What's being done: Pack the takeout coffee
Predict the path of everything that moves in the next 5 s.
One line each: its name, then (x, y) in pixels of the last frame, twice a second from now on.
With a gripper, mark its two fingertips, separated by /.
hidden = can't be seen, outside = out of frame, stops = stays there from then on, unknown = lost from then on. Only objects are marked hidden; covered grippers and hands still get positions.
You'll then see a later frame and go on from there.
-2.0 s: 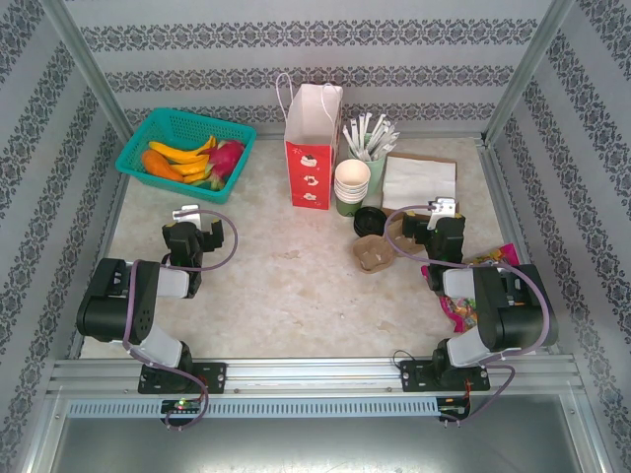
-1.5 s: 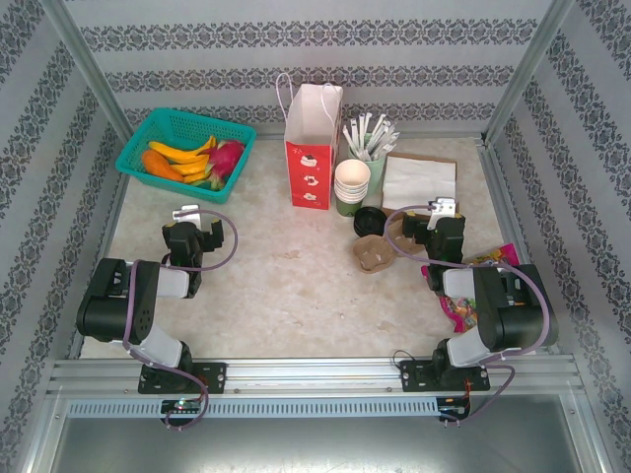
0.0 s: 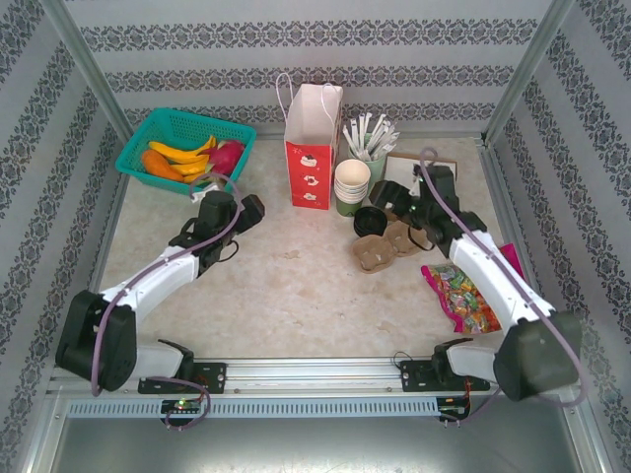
green paper cup: (352, 181) (352, 181) (351, 182) (350, 182) (350, 178) (353, 169) (348, 179) (330, 221) (322, 233) (317, 238) (313, 242)
robot's left gripper: (227, 221)/(256, 204) (249, 230)/(275, 215) (251, 229)/(279, 214) (251, 230)/(279, 216) (252, 228)/(280, 215) (258, 219)/(287, 210) (252, 211)/(281, 199) (244, 210)/(274, 197) (243, 214)/(272, 200) (253, 224)/(282, 211) (255, 225)/(284, 213)
robot's right gripper: (375, 193)/(400, 207) (370, 175)/(389, 183) (364, 173)/(374, 175) (367, 175)/(369, 176) (368, 172)/(369, 172) (373, 162)/(374, 163) (377, 165)/(378, 165) (353, 212)/(354, 212) (328, 226)/(328, 226) (326, 232)/(327, 232) (322, 233)/(332, 233)

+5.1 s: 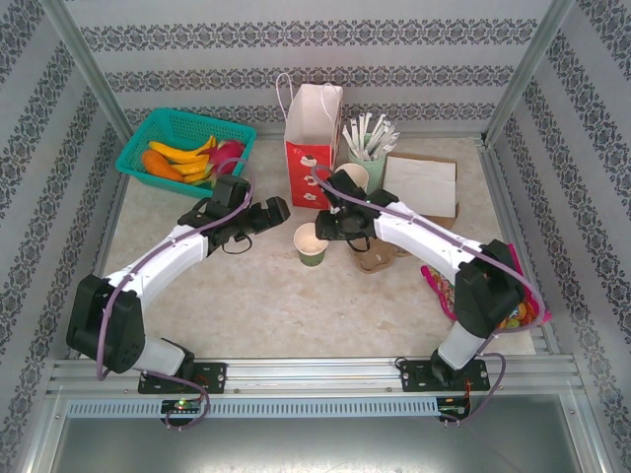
black cup lid: hidden (370, 220) (370, 220) (370, 220) (375, 217) (378, 212) (375, 213) (366, 205) (355, 193) (347, 186) (344, 183)
robot's left gripper: (257, 225)/(285, 213) (263, 232)/(291, 220) (263, 231)/(291, 217) (263, 231)/(291, 218) (264, 232)/(292, 219) (265, 231)/(293, 218) (266, 228)/(294, 216) (293, 205)/(321, 205) (312, 195)/(335, 195) (326, 197)/(339, 198) (331, 191)/(332, 191)
robot's right gripper: (323, 231)/(336, 230) (377, 218)/(396, 226) (379, 216)/(393, 218) (381, 218)/(392, 219) (382, 220)/(388, 220) (393, 212)/(396, 212) (389, 211)/(392, 211) (378, 201)/(380, 201) (373, 195)/(377, 195) (365, 189)/(368, 190) (358, 188)/(369, 189)

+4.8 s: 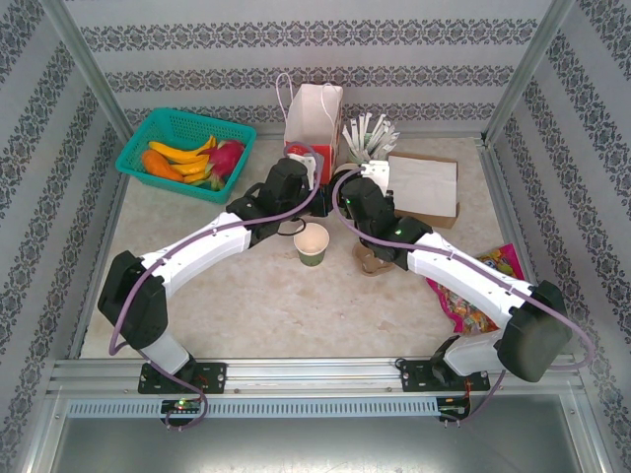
black cup lid: (345, 185) (344, 175) (350, 148) (353, 136) (351, 136) (349, 137) (354, 153) (363, 180) (350, 198) (343, 211) (337, 224)
robot's left gripper: (332, 194)/(336, 194) (331, 172)/(332, 172) (335, 138)/(336, 139) (335, 126)/(335, 127) (335, 129)/(336, 129) (335, 131)/(335, 131) (310, 150)/(343, 174) (302, 179)/(327, 207) (312, 187)/(324, 213) (326, 198)/(329, 219) (330, 208)/(331, 219)
robot's right gripper: (363, 188)/(367, 188) (352, 173)/(383, 187) (362, 147)/(363, 176) (365, 141)/(354, 163) (365, 128)/(351, 144) (359, 128)/(354, 132) (370, 135)/(370, 137) (352, 192)/(354, 191) (345, 216)/(345, 214) (340, 235)/(341, 232) (335, 245)/(335, 243)

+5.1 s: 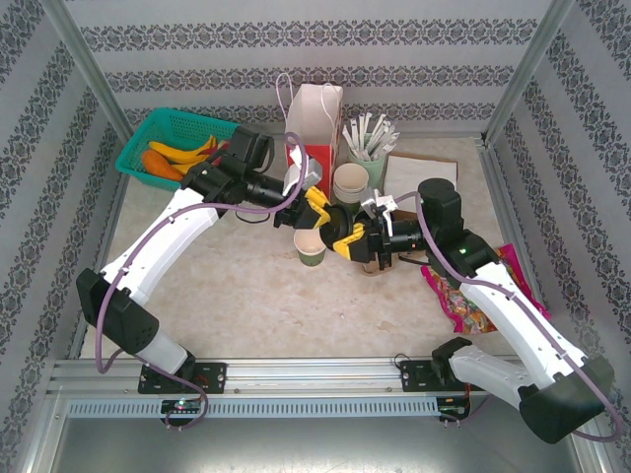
black cup lid: (335, 227) (336, 228) (334, 224) (322, 227) (311, 231) (305, 234) (307, 235) stops
robot's left gripper: (330, 209)/(330, 219) (330, 217)/(330, 217) (328, 212)/(328, 212) (313, 208)/(313, 208) (290, 222)/(291, 222) (291, 236)/(291, 236) (294, 234)/(294, 234) (296, 235)/(297, 235) stops
robot's right gripper: (334, 247)/(334, 244) (333, 248)/(333, 245) (340, 243)/(345, 227) (375, 203)/(410, 197) (373, 209)/(401, 221) (344, 218)/(371, 232) (327, 216)/(350, 231) (315, 213)/(337, 229) (306, 215)/(327, 231) (304, 214)/(324, 231) (328, 214)/(345, 229)

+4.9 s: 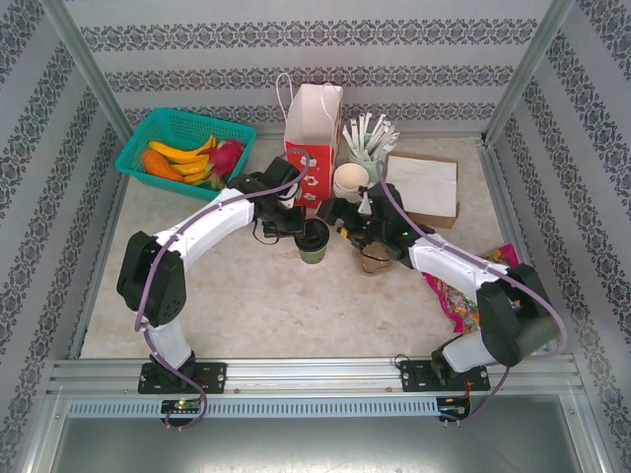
robot's right gripper: (318, 212)/(337, 230) (332, 230)/(343, 237) (329, 231)/(337, 236) (331, 233)/(335, 235) (334, 235)/(339, 237) (330, 235)/(338, 238) (324, 230)/(334, 235) (324, 229)/(334, 235) (322, 228)/(332, 233) stops

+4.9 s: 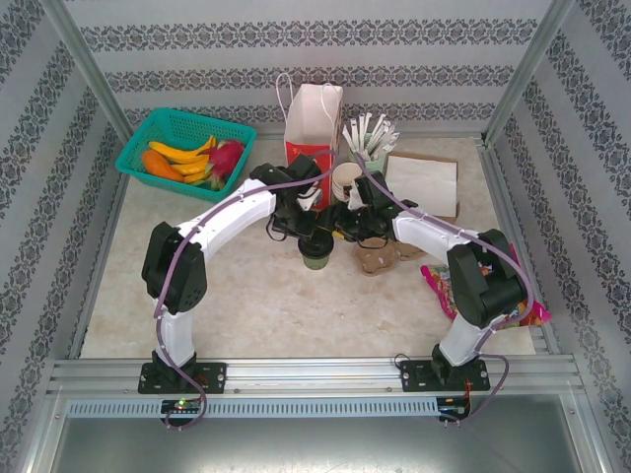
robot's right gripper: (318, 225)/(329, 232) (324, 243)/(346, 249) (322, 253)/(351, 256) (320, 256)/(349, 256) (325, 258)/(353, 255) (333, 251)/(360, 251) (340, 264)/(368, 265) (335, 256)/(361, 257) (331, 252)/(357, 252) (329, 251)/(355, 251) (331, 237)/(355, 242)

